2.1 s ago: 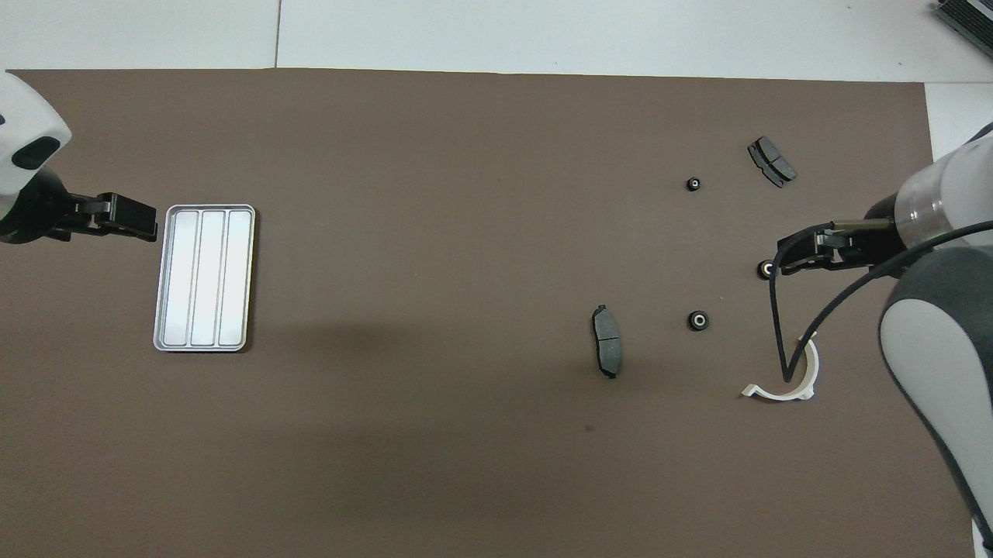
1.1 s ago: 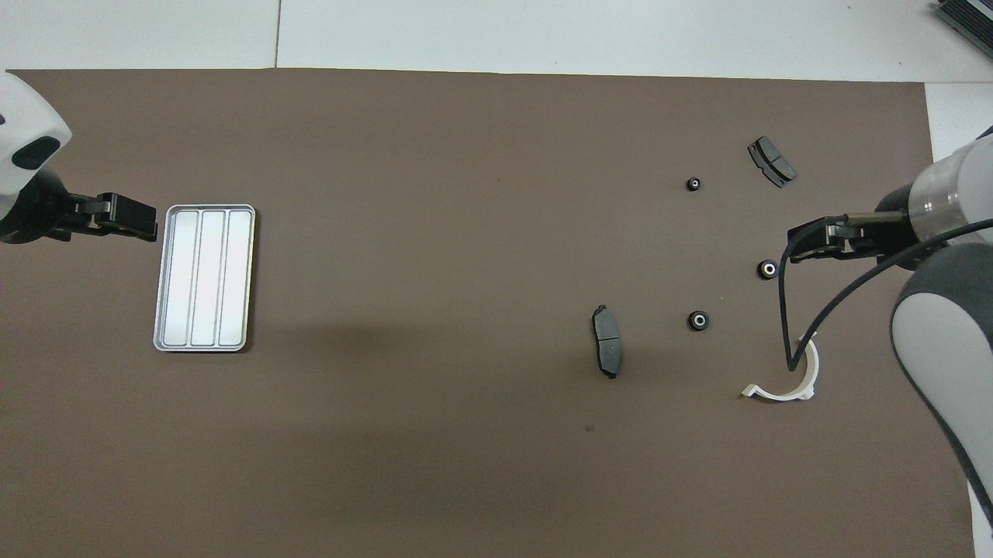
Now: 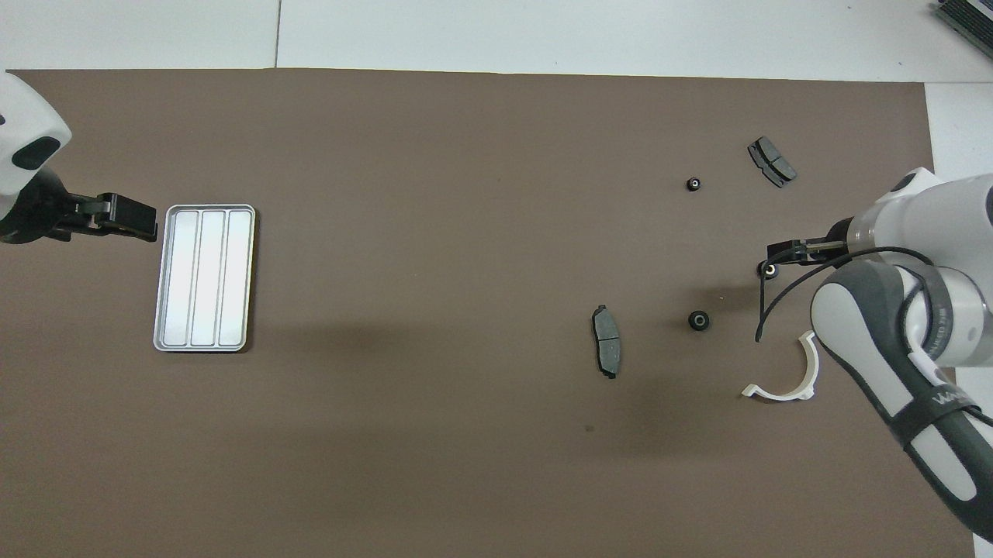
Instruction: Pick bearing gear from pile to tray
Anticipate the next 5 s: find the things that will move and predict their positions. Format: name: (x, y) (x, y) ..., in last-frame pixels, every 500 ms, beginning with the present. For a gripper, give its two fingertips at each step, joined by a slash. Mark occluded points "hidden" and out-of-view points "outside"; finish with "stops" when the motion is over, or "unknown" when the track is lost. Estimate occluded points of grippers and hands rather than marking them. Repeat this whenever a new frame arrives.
black bearing gear: (766, 270) (766, 270) (766, 270) (766, 270) hidden hidden hidden hidden hidden hidden (458, 295)
robot's left gripper: (147, 230)/(65, 231) (147, 230)/(65, 231) (147, 230)/(65, 231) (147, 230)/(65, 231) (147, 230)/(65, 231) (147, 230)/(65, 231) (147, 230)/(65, 231) (147, 230)/(65, 231) (149, 231)/(68, 230) (184, 216)/(105, 215) (304, 223)/(233, 230)
robot's right gripper: (833, 255)/(774, 257) (805, 250)/(751, 252) (793, 261)/(745, 263) (775, 266)/(756, 267) (764, 248)/(744, 250) (657, 239)/(637, 238) (558, 247)/(537, 245) (483, 271)/(463, 270) (465, 290)/(445, 289) (479, 288)/(441, 285) (542, 243)/(486, 235)

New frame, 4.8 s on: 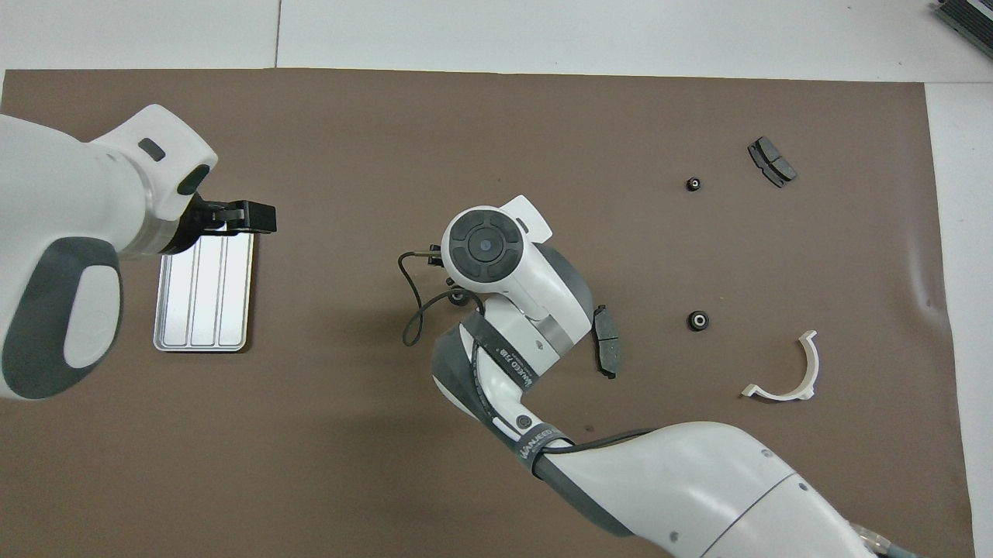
black bearing gear: (458, 295) (458, 295) (458, 295) (458, 295) (458, 295) hidden hidden hidden hidden hidden (242, 227)
robot's left gripper: (263, 222)/(190, 226) (370, 219)/(303, 228) (445, 227)/(387, 234) (477, 252)/(422, 255) (478, 274)/(426, 276) (475, 284)/(438, 285) (470, 288)/(440, 289) (466, 289)/(445, 289) (463, 286)/(443, 286) (376, 220)/(355, 223) (235, 223)/(213, 222)
robot's right gripper: (509, 266)/(454, 259) (601, 241)/(544, 236) (705, 264)/(648, 265) (731, 290)/(678, 292) (725, 310)/(673, 313) (721, 320)/(675, 322) (708, 309)/(688, 310) (710, 263)/(689, 263) (676, 231)/(655, 231) (594, 237)/(573, 234) (500, 258)/(480, 254)

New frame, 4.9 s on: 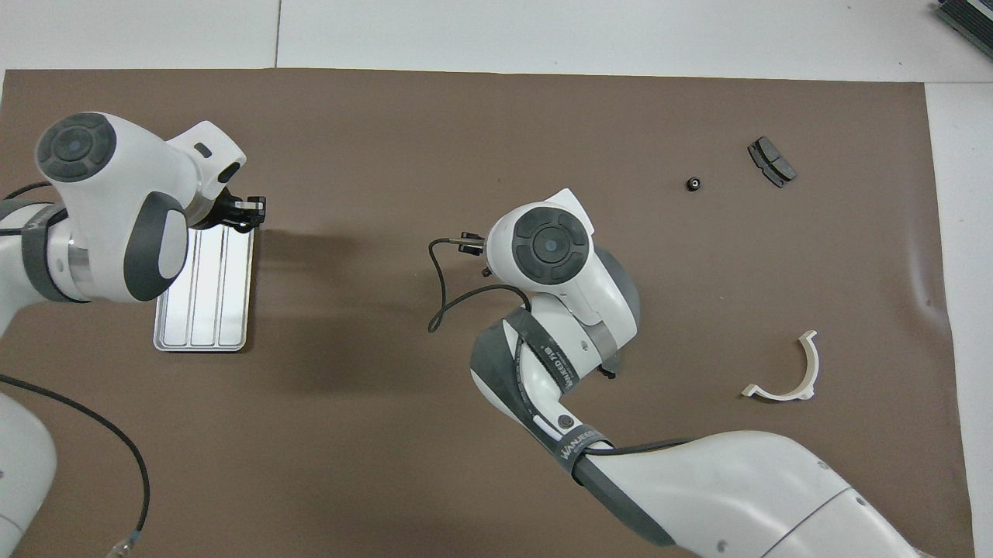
black bearing gear: (245, 225) (216, 244) (192, 260) hidden (192, 260) (192, 260) (192, 260) (192, 260) (192, 260) hidden (192, 260)
black bearing gear: hidden hidden hidden (459, 287) (459, 287) (459, 287) hidden hidden hidden (323, 209) (249, 229)
robot's left gripper: (248, 218)/(226, 219) (197, 250)/(176, 248) (219, 233)/(174, 229) (391, 227)/(348, 233) (471, 261)/(436, 262) (471, 273)/(440, 273) (479, 282)/(452, 281) (474, 282)/(454, 281) (473, 280)/(453, 280) (397, 215)/(376, 218) (248, 214)/(227, 214)
robot's right gripper: (509, 254)/(489, 250) (470, 285)/(449, 282) (514, 262)/(462, 253) (629, 195)/(575, 188) (694, 168)/(640, 166) (712, 175)/(668, 172) (706, 184)/(669, 181) (694, 182)/(681, 181) (688, 164)/(674, 163) (595, 189)/(581, 186) (491, 247)/(477, 245)

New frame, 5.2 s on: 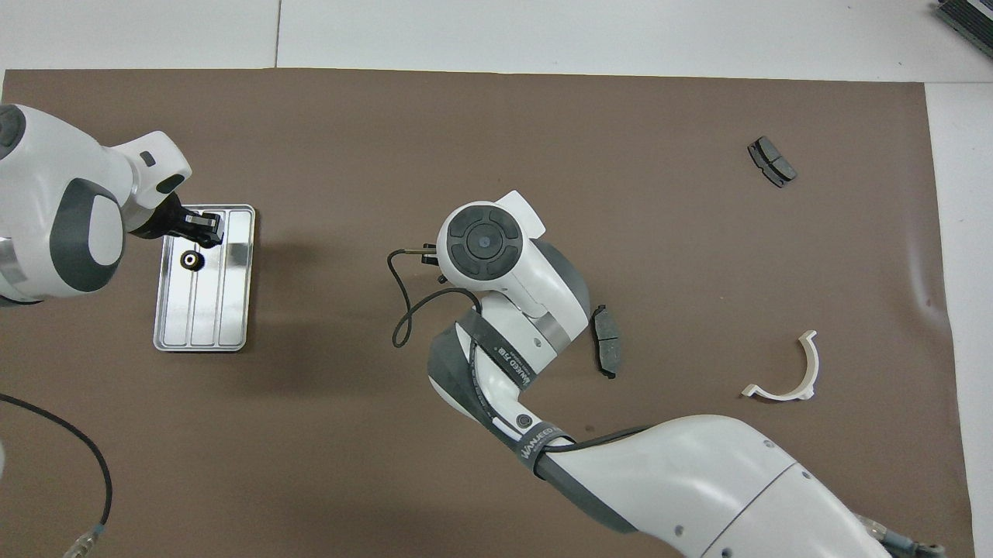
black bearing gear: (208, 240) (228, 287) (230, 290) hidden (230, 290) (230, 290) (230, 290) (230, 290) (230, 290) hidden (230, 290)
small black bearing gear: hidden hidden (469, 279) (469, 279) hidden hidden hidden hidden hidden hidden (286, 211)
robot's left gripper: (217, 234)/(197, 232) (231, 283)/(199, 277) (271, 233)/(220, 232) (441, 234)/(398, 236) (481, 260)/(446, 259) (492, 277)/(462, 274) (489, 282)/(464, 279) (486, 284)/(472, 282) (484, 282)/(471, 281) (423, 223)/(409, 224) (272, 206)/(259, 205)
robot's right gripper: (476, 262)/(463, 260) (486, 273)/(457, 270) (585, 207)/(528, 199) (729, 195)/(662, 192) (852, 237)/(772, 236) (889, 247)/(803, 245) (890, 244)/(803, 243) (902, 246)/(814, 244) (916, 261)/(827, 257) stops

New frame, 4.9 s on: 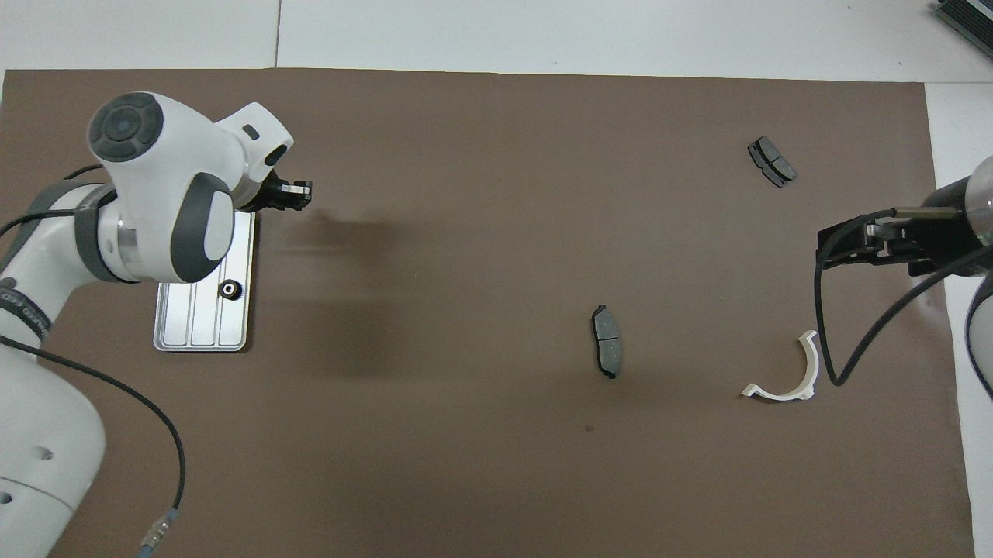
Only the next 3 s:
small black bearing gear: (296, 205) (215, 254) (190, 301) (183, 317) stops
robot's left gripper: (291, 202)/(278, 202) (196, 249)/(184, 245) (192, 302)/(180, 295) (193, 303)/(153, 278) (168, 243)/(106, 235) (165, 218)/(93, 211) (151, 228)/(75, 221)

